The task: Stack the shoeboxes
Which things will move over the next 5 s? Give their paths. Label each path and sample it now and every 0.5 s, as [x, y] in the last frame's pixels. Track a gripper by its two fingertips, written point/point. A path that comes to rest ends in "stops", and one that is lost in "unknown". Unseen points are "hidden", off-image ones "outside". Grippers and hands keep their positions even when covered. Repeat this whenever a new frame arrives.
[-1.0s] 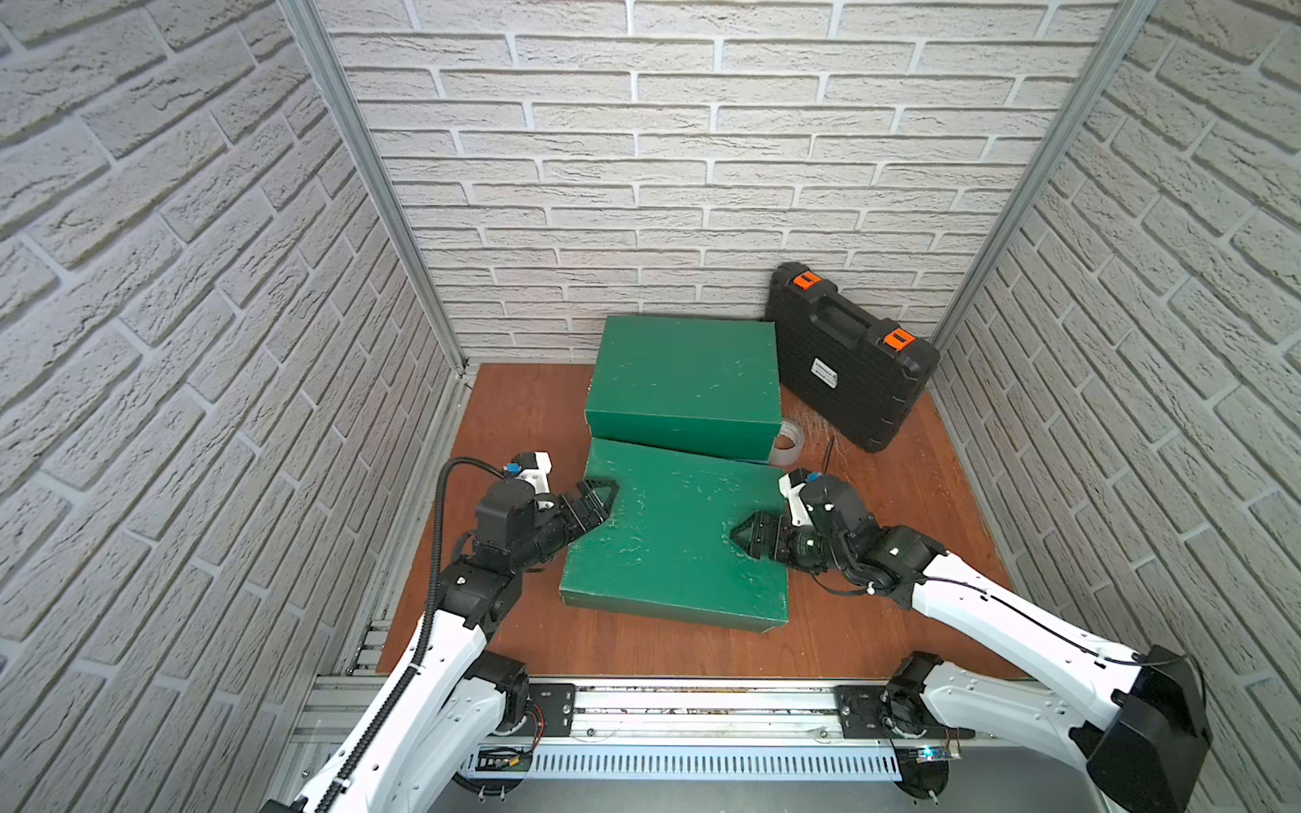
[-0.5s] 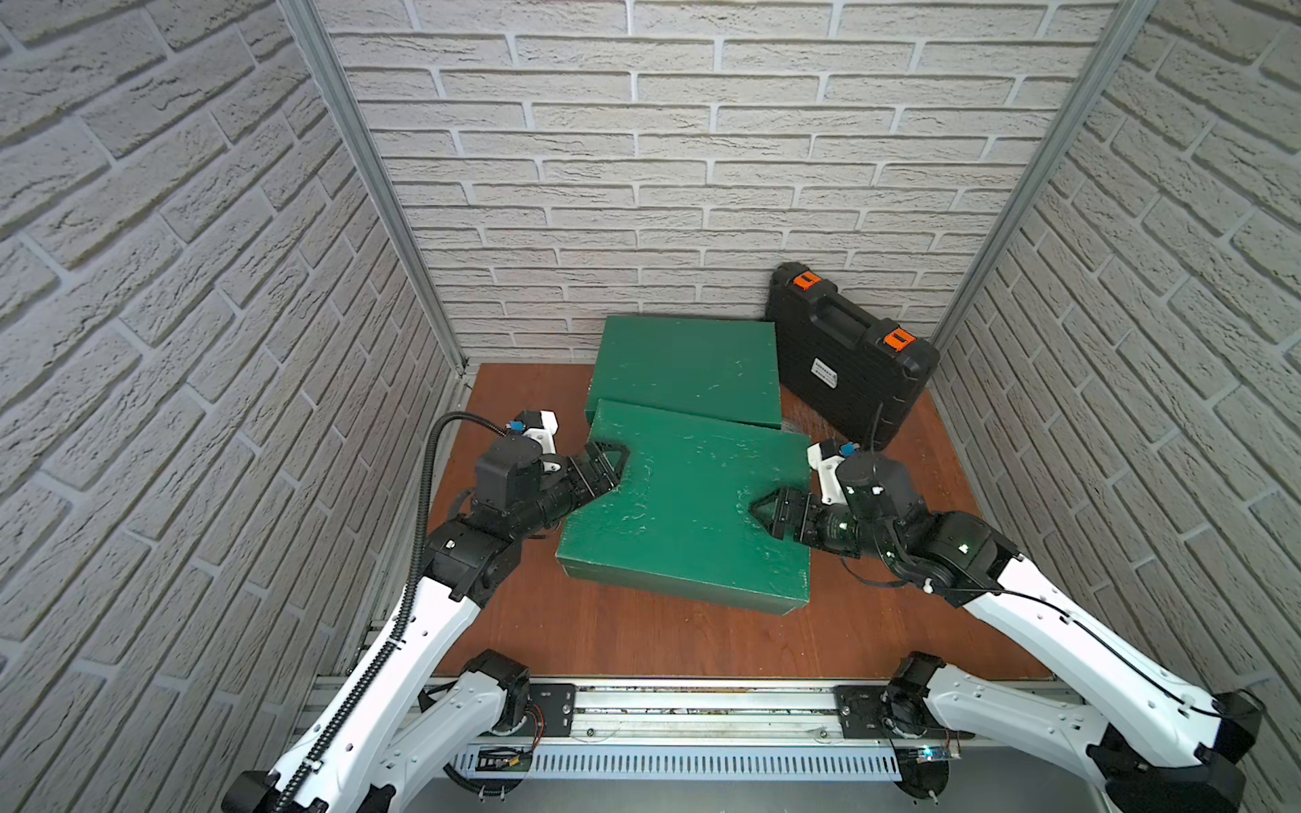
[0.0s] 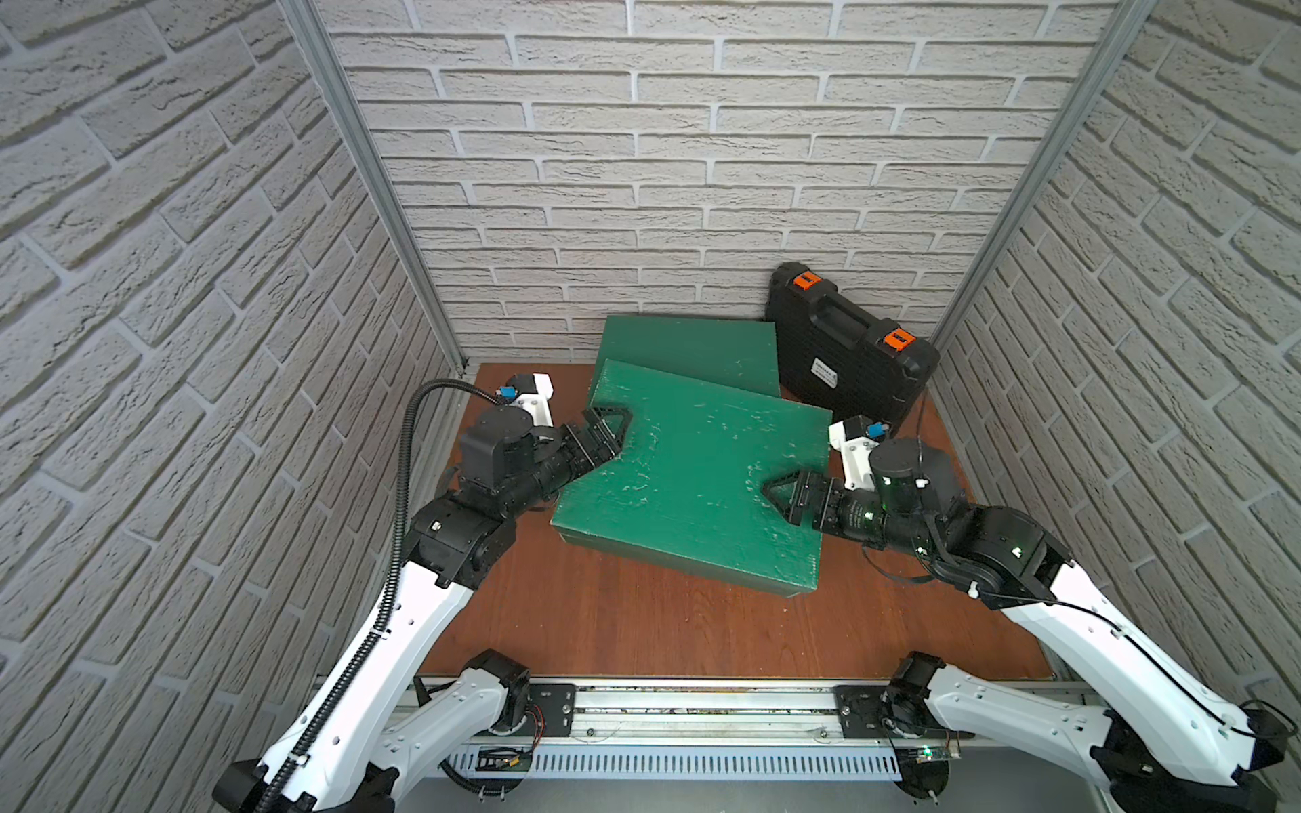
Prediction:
large green shoebox: [695, 476] [693, 435] [708, 378] [704, 349] [700, 350] [697, 354] [695, 356] [695, 355] [693, 346] [691, 339] [691, 334]
robot's left gripper: [595, 438]/[631, 414] [589, 394]/[628, 369] [607, 349]/[649, 322] [614, 335]/[651, 305] [612, 334]/[648, 305] [551, 304]/[594, 279] [540, 402]/[587, 393] [554, 419]/[599, 409] [552, 390]/[599, 380] stops
robot's right gripper: [762, 488]/[804, 500] [755, 452]/[801, 466] [763, 373]/[814, 392] [756, 327]/[800, 349] [757, 331]/[799, 352] [783, 311]/[830, 328] [821, 405]/[866, 413] [783, 433]/[827, 435] [768, 422]/[815, 427] [762, 414]/[809, 420] [756, 414]/[803, 420]

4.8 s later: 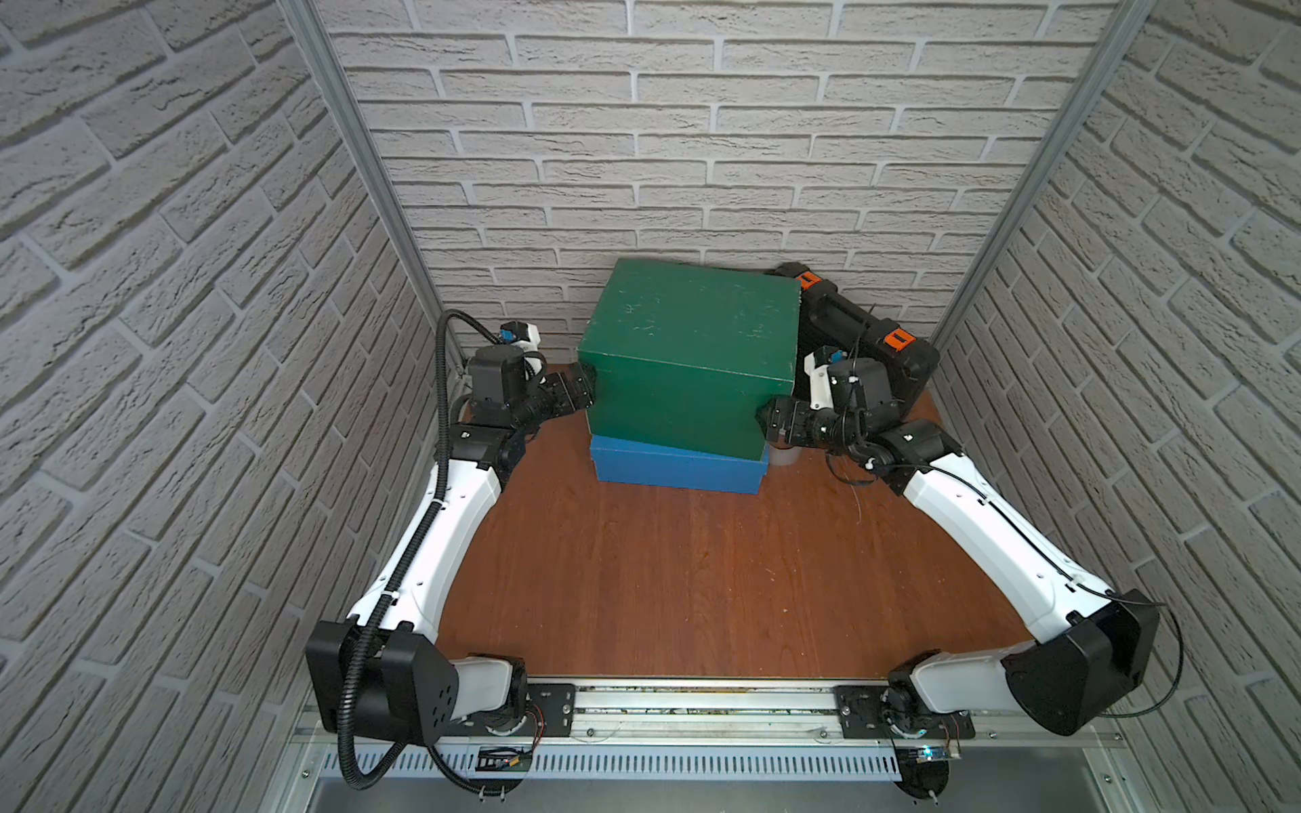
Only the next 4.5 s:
robot's left gripper: [546, 383]/[593, 370] [543, 383]/[588, 369] [516, 397]/[529, 366] [562, 377]/[574, 348] [577, 413]/[589, 383] [577, 421]/[589, 392] [567, 423]/[581, 394] [471, 433]/[508, 405] [441, 520]/[491, 495] [485, 477]/[533, 469]
robot's right gripper: [758, 413]/[805, 419] [759, 412]/[805, 418] [806, 378]/[854, 391] [797, 326]/[841, 346] [774, 332]/[816, 351] [754, 327]/[791, 344] [757, 326]/[794, 344] [844, 371]/[894, 389] [834, 497]/[885, 497] [833, 477]/[883, 479]

